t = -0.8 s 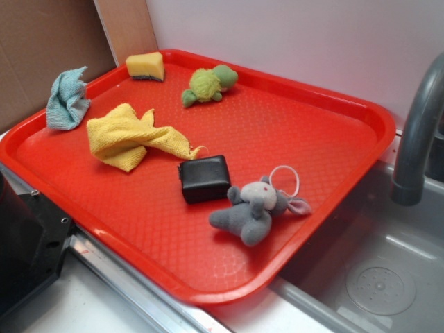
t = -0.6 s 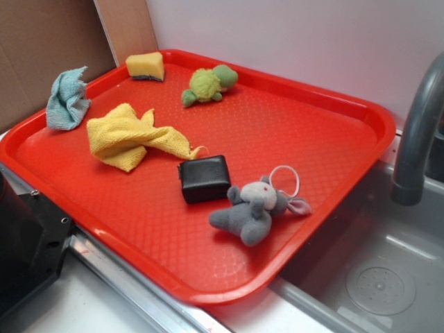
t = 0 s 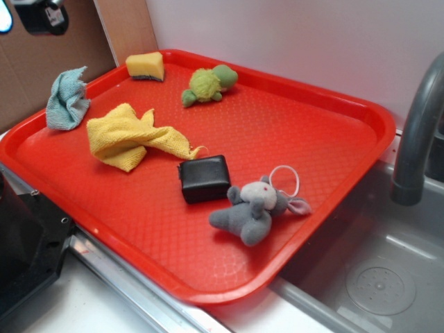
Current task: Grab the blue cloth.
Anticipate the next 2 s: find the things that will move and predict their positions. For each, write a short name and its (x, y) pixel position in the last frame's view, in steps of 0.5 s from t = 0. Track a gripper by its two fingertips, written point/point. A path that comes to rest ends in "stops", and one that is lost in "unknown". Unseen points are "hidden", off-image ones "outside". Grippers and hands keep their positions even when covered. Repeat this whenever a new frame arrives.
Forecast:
robot's right gripper: (10, 16)/(56, 16) (11, 69)/(59, 58) (51, 103)/(96, 99) (77, 106)/(111, 103) (74, 82)/(89, 82)

